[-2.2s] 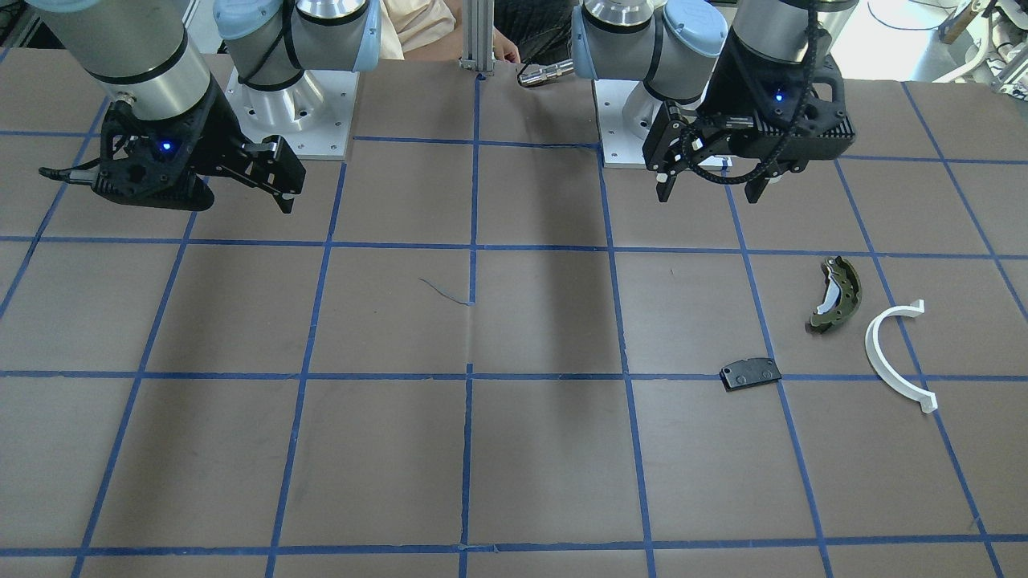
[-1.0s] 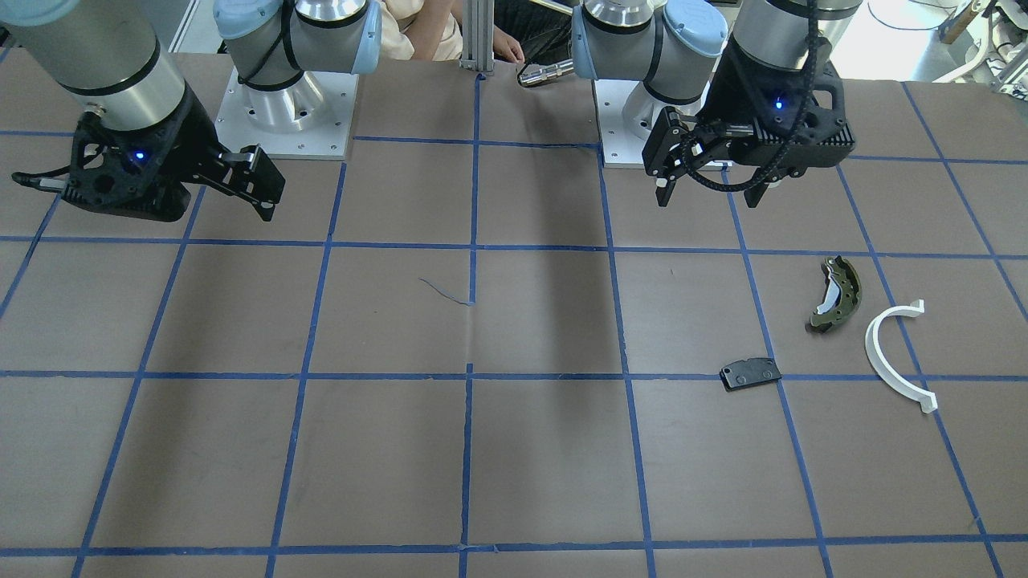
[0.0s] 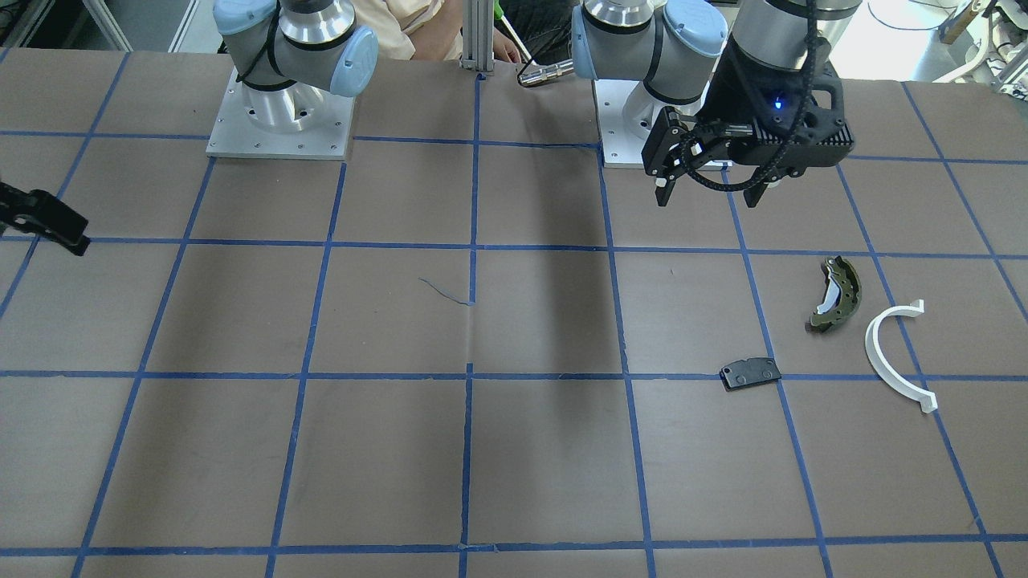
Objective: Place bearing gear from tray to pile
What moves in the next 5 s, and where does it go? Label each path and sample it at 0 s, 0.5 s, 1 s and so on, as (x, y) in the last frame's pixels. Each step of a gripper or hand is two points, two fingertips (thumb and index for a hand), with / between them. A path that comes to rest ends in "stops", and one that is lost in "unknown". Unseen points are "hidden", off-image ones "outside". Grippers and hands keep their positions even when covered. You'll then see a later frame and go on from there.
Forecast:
person's hand: (512, 48)/(517, 61) (514, 40)/(513, 50) (515, 32)/(509, 39) (517, 31)/(508, 36) (517, 30)/(508, 35) (518, 30)/(509, 35) (519, 29)/(509, 35) (527, 38)/(528, 52) (531, 32)/(531, 48) (534, 22)/(530, 39) (536, 18)/(532, 35)
robot's right gripper: (79, 247)/(3, 230) outside outside outside outside outside outside outside outside outside outside

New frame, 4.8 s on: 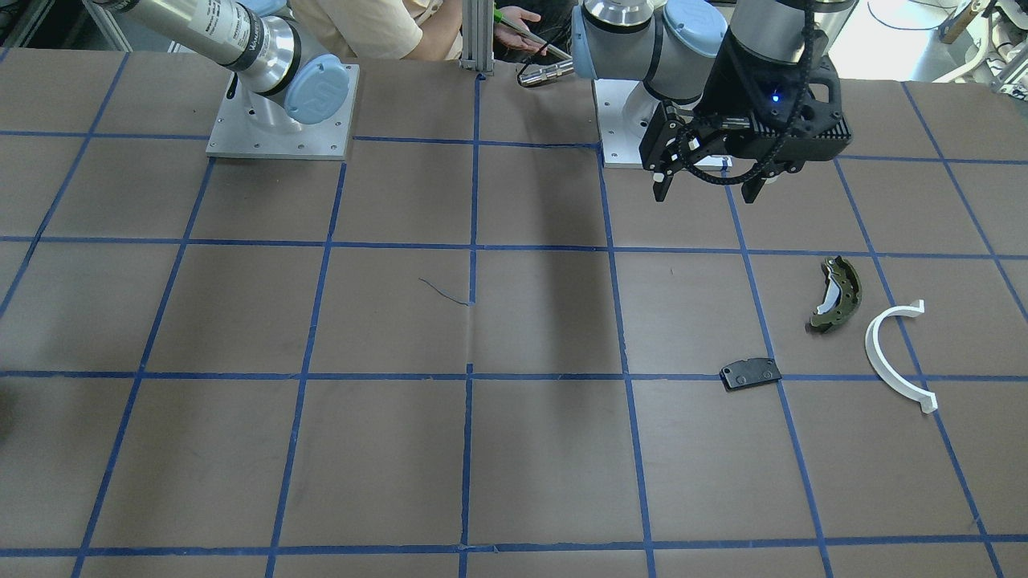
robot's left gripper: (741, 198)/(660, 197) (741, 198)/(660, 196) (741, 198)/(660, 196) (741, 198)/(660, 196) (740, 197)/(659, 195) (740, 197)/(659, 195) (739, 196)/(659, 194) (730, 214)/(654, 212) (694, 278)/(629, 278) (655, 308)/(597, 312) (571, 322)/(516, 325)
robot's right gripper: outside outside (115, 392)/(98, 389) (344, 379)/(328, 376) (475, 356)/(459, 353) (508, 331)/(494, 328) (523, 335)/(486, 329) (454, 377)/(395, 367) (289, 401)/(224, 392) (110, 378)/(38, 373) outside

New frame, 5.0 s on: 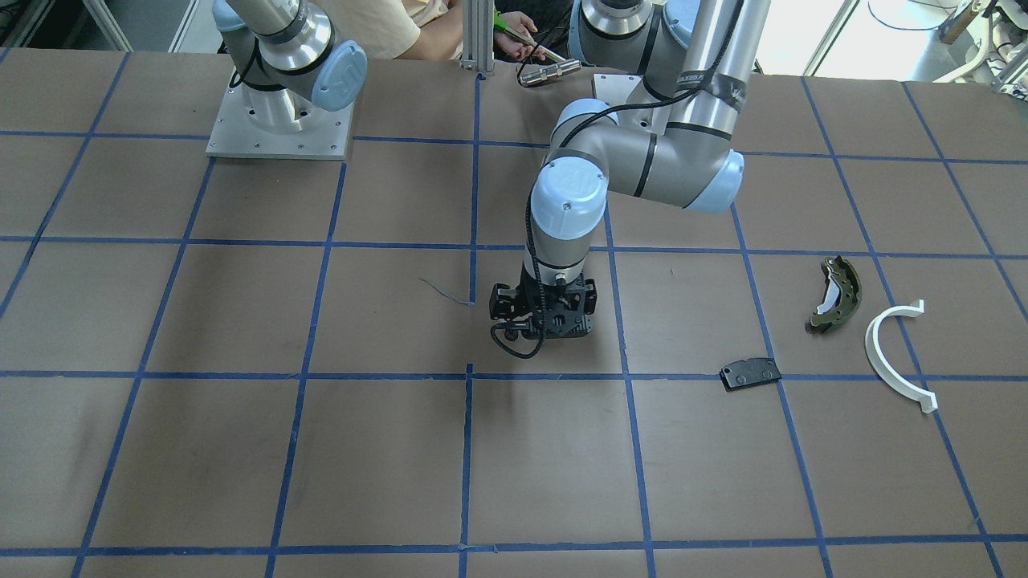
robot's left gripper: (577, 321)/(521, 325) (541, 326)/(488, 327) (535, 336)/(485, 337) (530, 338)/(493, 338) (527, 343)/(509, 343) (592, 345)/(573, 344) (700, 336)/(681, 334) (757, 329)/(739, 327) (763, 326)/(746, 325) (778, 325)/(734, 320) (782, 306)/(722, 297)
robot's right gripper: outside outside outside outside outside outside outside outside outside (69, 322)/(51, 320) (273, 320)/(256, 316)

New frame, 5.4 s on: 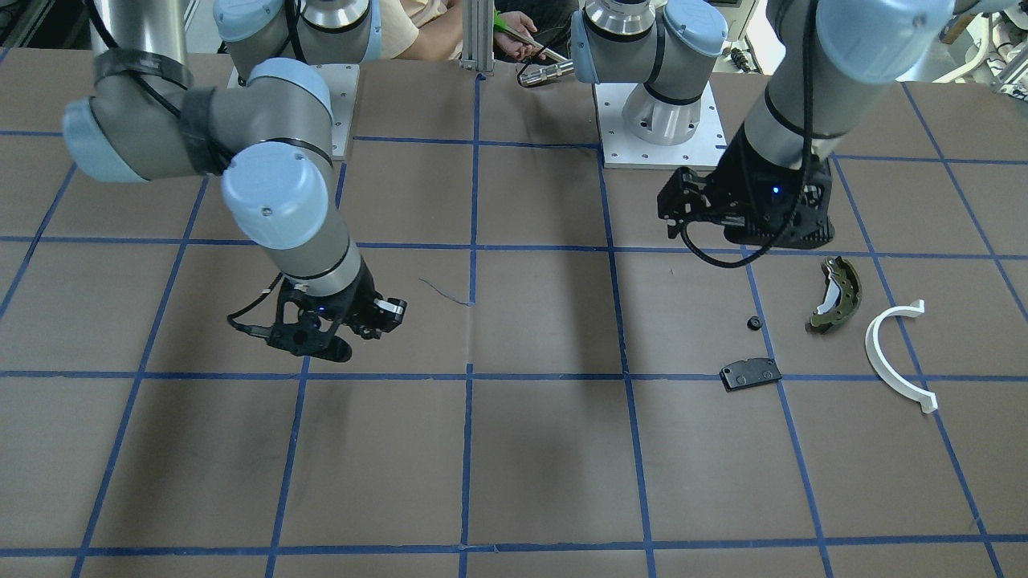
robot's left gripper: (754, 254)/(684, 248) (707, 185)/(629, 181) (700, 174)/(622, 170) (704, 180)/(625, 171) (705, 183)/(625, 171) (678, 237)/(607, 228) (630, 312)/(572, 308) (572, 320)/(517, 321) (532, 326)/(478, 326) (519, 328)/(486, 328) (513, 331)/(498, 331)
robot's right gripper: (373, 329)/(358, 325) (454, 317)/(440, 315) (501, 313)/(488, 311) (512, 315)/(481, 311) (484, 308)/(427, 303) (348, 275)/(281, 274) (288, 242)/(214, 240) (256, 233)/(177, 231) (264, 222)/(185, 215) (275, 221)/(196, 214) (274, 219)/(195, 212)

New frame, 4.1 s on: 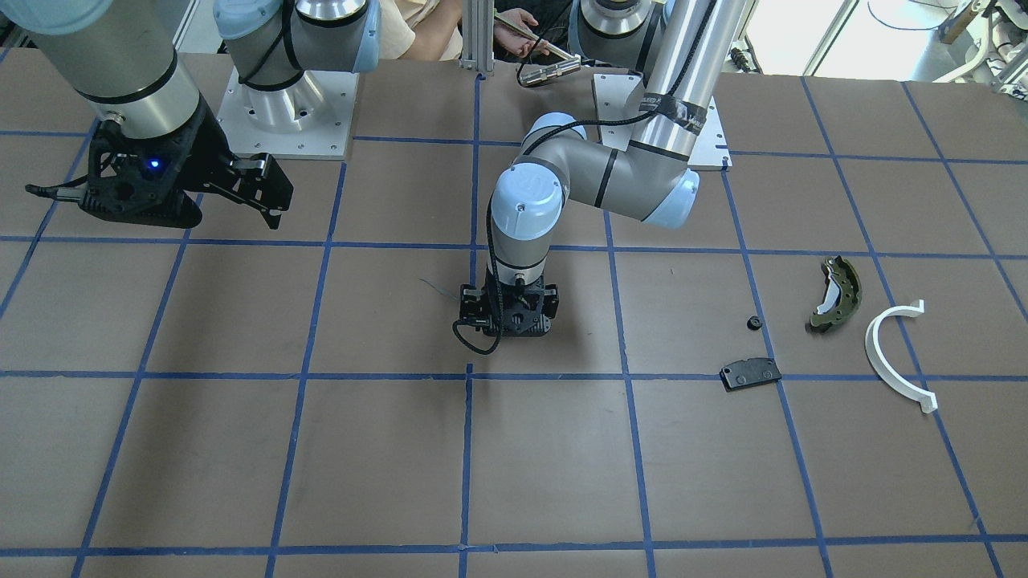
robot's left gripper: (530, 326)/(477, 326) (514, 328)/(490, 329) (521, 333)/(507, 333) (634, 338)/(619, 338) (741, 335)/(726, 333) (784, 334)/(770, 331) (788, 332)/(774, 330) (797, 331)/(765, 327) (822, 334)/(762, 328) (814, 274)/(744, 273) (794, 200)/(718, 196)

